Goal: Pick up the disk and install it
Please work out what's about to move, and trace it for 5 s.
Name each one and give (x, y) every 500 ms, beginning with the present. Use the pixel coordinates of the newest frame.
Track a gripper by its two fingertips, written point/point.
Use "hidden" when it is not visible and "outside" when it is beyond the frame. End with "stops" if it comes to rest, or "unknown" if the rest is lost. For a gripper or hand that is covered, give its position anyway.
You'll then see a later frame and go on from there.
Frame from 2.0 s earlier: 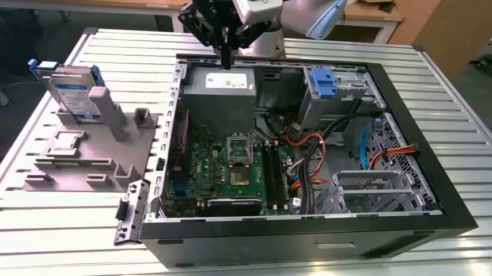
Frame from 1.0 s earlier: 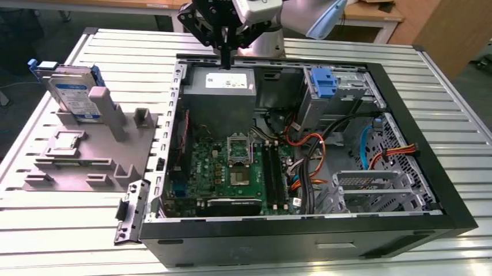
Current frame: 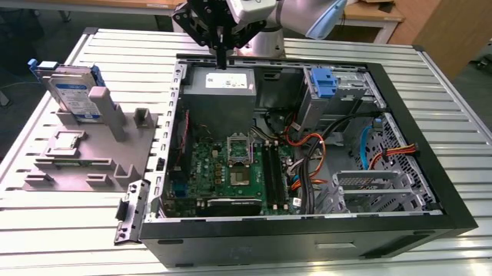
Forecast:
gripper: (224, 67)/(224, 67) (223, 67)/(223, 67) (221, 67)/(221, 67) (219, 67)/(219, 67) (219, 67)/(218, 67) (216, 67)/(216, 67) (214, 67)/(214, 67) stops

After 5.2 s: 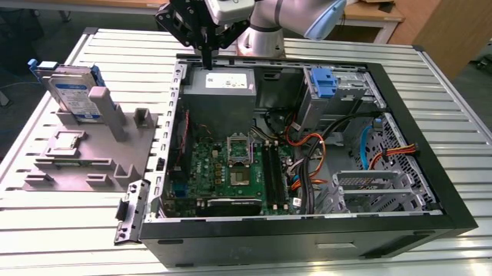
gripper: (210, 67)/(210, 67) (209, 67)/(209, 67) (206, 67)/(206, 67) (205, 67)/(205, 67) (204, 67)/(203, 67) (203, 67)/(203, 67) (202, 67)/(201, 67) (201, 67)/(201, 67) stops

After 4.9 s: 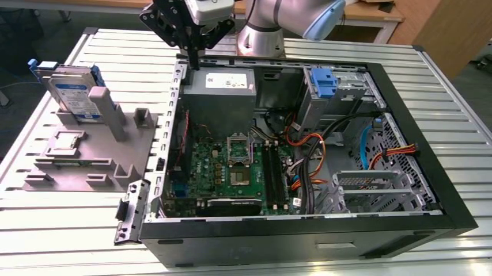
gripper: (198, 67)/(198, 67) (197, 67)/(197, 67) (196, 67)/(196, 67) (194, 67)/(194, 67) (193, 67)/(193, 67) (193, 67)/(193, 67) (192, 67)/(192, 67) (191, 67)/(191, 67) stops

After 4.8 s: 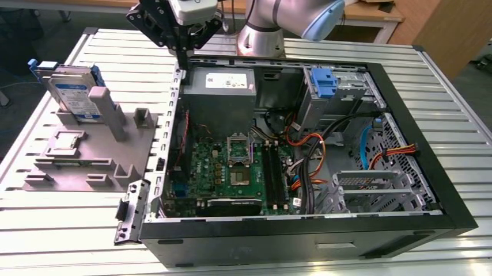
gripper: (188, 67)/(187, 67) (186, 67)/(186, 67) (185, 67)/(185, 67) (183, 67)/(183, 67) (181, 67)/(181, 67) (178, 67)/(178, 67) (176, 67)/(176, 67) (175, 68)/(175, 68) stops

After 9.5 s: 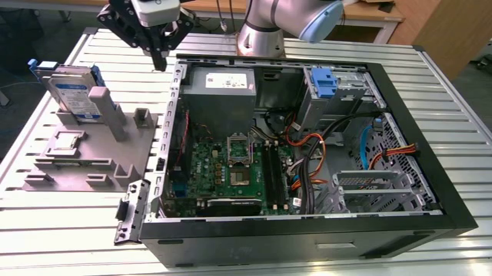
gripper: (164, 68)/(164, 68) (163, 68)/(163, 68) (163, 68)/(163, 68) (162, 68)/(162, 68) (160, 69)/(160, 69) (159, 69)/(159, 69) (157, 69)/(157, 69) (155, 68)/(155, 68) (153, 68)/(153, 68) stops

